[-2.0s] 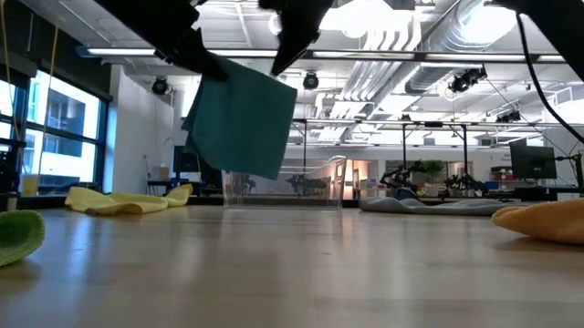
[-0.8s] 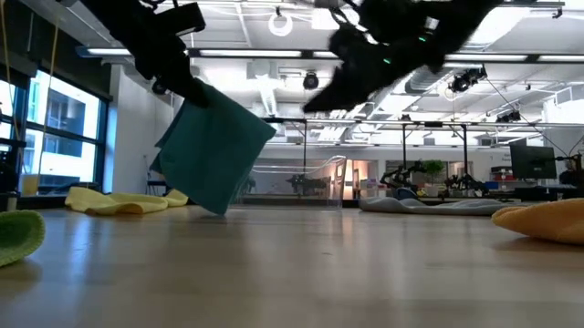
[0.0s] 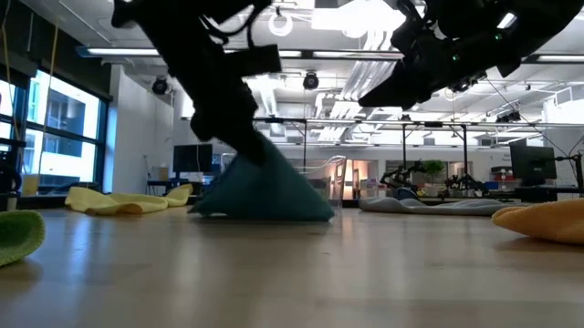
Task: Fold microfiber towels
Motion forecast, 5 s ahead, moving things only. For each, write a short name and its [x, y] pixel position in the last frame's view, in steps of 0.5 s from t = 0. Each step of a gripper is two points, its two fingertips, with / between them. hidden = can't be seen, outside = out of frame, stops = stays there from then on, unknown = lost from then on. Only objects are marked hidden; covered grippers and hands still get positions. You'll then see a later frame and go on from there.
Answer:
teal microfiber towel: [263, 190] [278, 211] [278, 212] [278, 213] [278, 214] [277, 213] [274, 211] stops
robot's left gripper: [264, 162]/[264, 162] [295, 142]/[294, 138] [254, 135]/[251, 129] [230, 157]/[229, 157] [210, 186]/[205, 180] [207, 187]/[201, 178] [194, 205]/[188, 193] [210, 218]/[208, 212] [206, 202]/[200, 198] [206, 202]/[191, 212] [206, 200]/[204, 201]
robot's right gripper: [358, 104]/[358, 104] [362, 103]/[362, 104] [353, 132]/[353, 138] [297, 167]/[303, 176] [288, 198]/[295, 203] [277, 186]/[278, 187] [274, 182]/[274, 182] [273, 181]/[273, 181] stops

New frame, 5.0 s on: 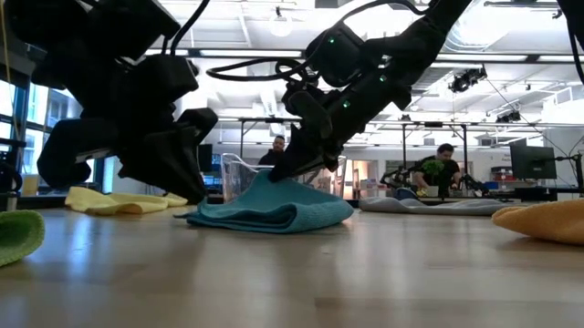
robot's left gripper: [206, 200]/[204, 201] [212, 196]/[194, 208] [206, 216]/[201, 219] [216, 179]/[215, 180] [211, 181]/[204, 185] [203, 209]/[188, 219] [195, 217]/[194, 218] [202, 202]/[194, 208] [191, 193]/[186, 193] [207, 195]/[203, 193] [216, 190]/[216, 190]
robot's right gripper: [271, 178]/[271, 178] [271, 178]/[271, 178] [271, 178]/[271, 178] [275, 183]/[275, 183] [278, 186]/[278, 186] [277, 186]/[277, 186] [283, 191]/[283, 191] [292, 198]/[297, 202] [295, 184]/[300, 188] [290, 179]/[295, 182] [286, 184]/[293, 190]

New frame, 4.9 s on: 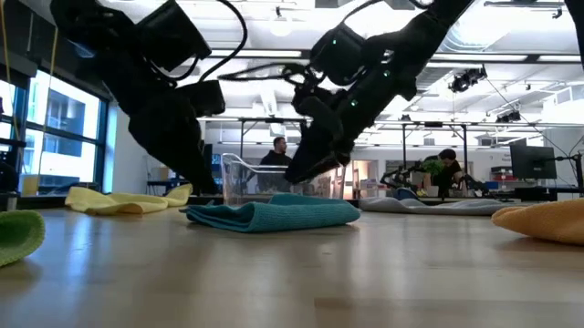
teal microfiber towel: [276, 213] [276, 213] [279, 201] [313, 204] [354, 211] [381, 218] [388, 225] [381, 228] [363, 226] stops
robot's left gripper: [216, 193]/[215, 193] [217, 183]/[216, 181] [220, 178]/[220, 178] [229, 169]/[229, 169] [232, 163]/[232, 163] [235, 149]/[235, 148] [230, 154]/[230, 154] [224, 163]/[224, 163] [218, 169]/[216, 168] [243, 171]/[243, 171] [291, 197]/[291, 197]
robot's right gripper: [286, 178]/[291, 183] [283, 203]/[291, 209] [275, 177]/[275, 179] [320, 132]/[320, 132] [440, 133]/[436, 135] outside [346, 184]/[346, 184] [328, 219]/[328, 219] [325, 175]/[327, 176] [320, 179]/[321, 182] [341, 231]/[341, 231]

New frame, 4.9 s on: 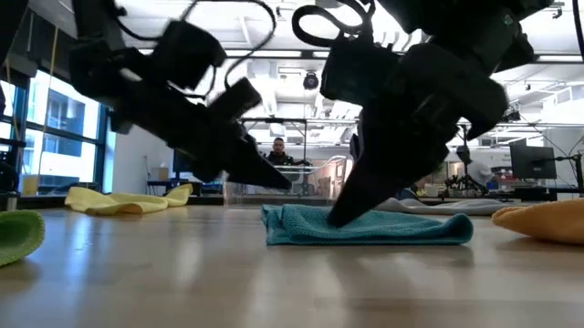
teal microfiber towel: [363, 226] [363, 226] [362, 226] [360, 227] [360, 227] [360, 227] [353, 227] [333, 228] [314, 229] [292, 229] [271, 229]
robot's left gripper: [290, 188]/[290, 188] [283, 213]/[283, 213] [285, 199]/[285, 199] [261, 166]/[261, 166] [268, 177]/[249, 181] [304, 221]/[292, 234] [286, 205]/[286, 205] [257, 216]/[256, 216] [241, 225]/[241, 226] [221, 239]/[221, 239] [202, 236]/[182, 249]
robot's right gripper: [335, 224]/[334, 224] [354, 234]/[354, 234] [343, 233]/[343, 233] [366, 170]/[362, 172] [417, 194]/[402, 196] [418, 193]/[402, 195] [427, 200]/[410, 200] [407, 202]/[394, 202] [340, 218]/[341, 217] [340, 231]/[340, 231] [343, 234]/[343, 234]

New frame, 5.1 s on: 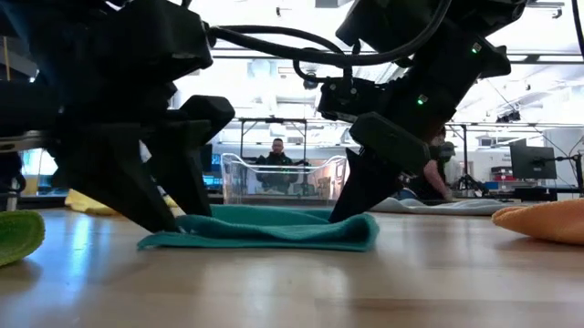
teal microfiber towel: [266, 229] [266, 229] [294, 234] [297, 231] [307, 227] [315, 223] [317, 223] [324, 223] [327, 224] stops
robot's left gripper: [201, 232]/[174, 248] [188, 223]/[154, 237] [237, 179]/[237, 179] [295, 209]/[295, 209] [297, 222]/[297, 222] stops
robot's right gripper: [343, 234]/[343, 234] [343, 231]/[343, 231] [351, 201]/[351, 201] [342, 180]/[342, 180] [341, 155]/[341, 163] [308, 188]/[308, 192] [322, 232]/[322, 230] [336, 237]/[336, 236] [347, 236]/[346, 235] [352, 207]/[347, 203] [420, 228]/[411, 220]

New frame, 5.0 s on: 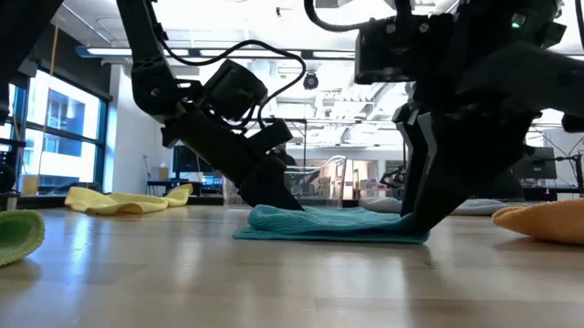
teal microfiber towel: [331, 225] [335, 225] [336, 225] [329, 224] [326, 219] [324, 213] [321, 211] [318, 209] [314, 215] [320, 214] [321, 210]
robot's left gripper: [295, 220]/[295, 220] [295, 220]/[295, 220] [295, 220]/[295, 220] [295, 220]/[295, 220] [272, 175]/[272, 176] [220, 171]/[195, 175] [255, 217]/[229, 242] [250, 236]/[243, 244] [238, 222]/[237, 222] [255, 194]/[255, 194] [268, 185]/[268, 185]
robot's right gripper: [420, 228]/[411, 220] [447, 234]/[429, 222] [438, 251]/[411, 231] [410, 237]/[408, 235] [396, 184]/[395, 183] [385, 169]/[384, 168] [376, 164]/[376, 164] [371, 161]/[371, 161] [399, 149]/[387, 152] [353, 177]/[349, 171] [367, 253]/[361, 218]

